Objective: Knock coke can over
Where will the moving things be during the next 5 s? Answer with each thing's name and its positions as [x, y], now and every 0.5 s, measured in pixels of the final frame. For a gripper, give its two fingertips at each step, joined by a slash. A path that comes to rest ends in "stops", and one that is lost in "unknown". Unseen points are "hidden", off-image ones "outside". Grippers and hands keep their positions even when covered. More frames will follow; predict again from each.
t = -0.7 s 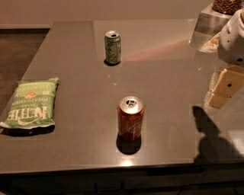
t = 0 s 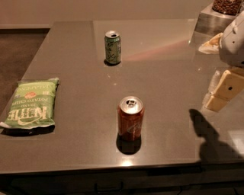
red coke can: [131, 118] [131, 118] [131, 118] [131, 118] [131, 118] [131, 118] [131, 118] [136, 112] [147, 100] [154, 91] [155, 90]
robot gripper: [207, 112]/[200, 50] [183, 120]/[176, 54] [159, 129]/[156, 63] [136, 140]/[136, 75] [127, 144]/[129, 81] [124, 142]/[128, 86] [123, 132]/[126, 94] [128, 118]/[130, 93] [138, 103]/[139, 83] [145, 94]/[145, 76] [145, 96]/[145, 77]

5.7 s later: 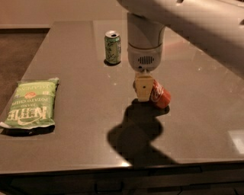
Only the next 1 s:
red coke can: [152, 92] [150, 95] [145, 100]
robot gripper: [143, 100]/[143, 82] [141, 106]/[141, 83] [140, 116]/[140, 81]

